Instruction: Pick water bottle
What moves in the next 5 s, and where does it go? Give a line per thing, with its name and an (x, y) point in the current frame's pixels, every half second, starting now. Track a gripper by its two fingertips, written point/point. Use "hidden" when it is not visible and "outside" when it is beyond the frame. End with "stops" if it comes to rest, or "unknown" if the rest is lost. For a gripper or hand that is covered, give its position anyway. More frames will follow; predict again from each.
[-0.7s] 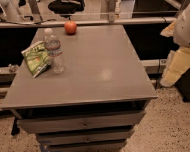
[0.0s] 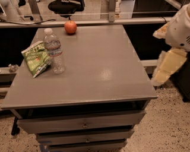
clear plastic water bottle: (54, 52) (54, 52) (54, 52) (54, 52) (54, 52) (54, 52) (54, 52) (54, 52) (53, 52) (54, 51) (62, 47)
robot gripper: (153, 83)/(153, 35) (117, 77)/(125, 33) (90, 74)/(105, 30) (68, 71)/(90, 28) (58, 73)/(83, 31) (52, 76)/(77, 35) (41, 75)/(66, 37) (38, 71)/(62, 35) (37, 65)/(57, 41) (42, 58)/(56, 44) (53, 53)/(65, 42)

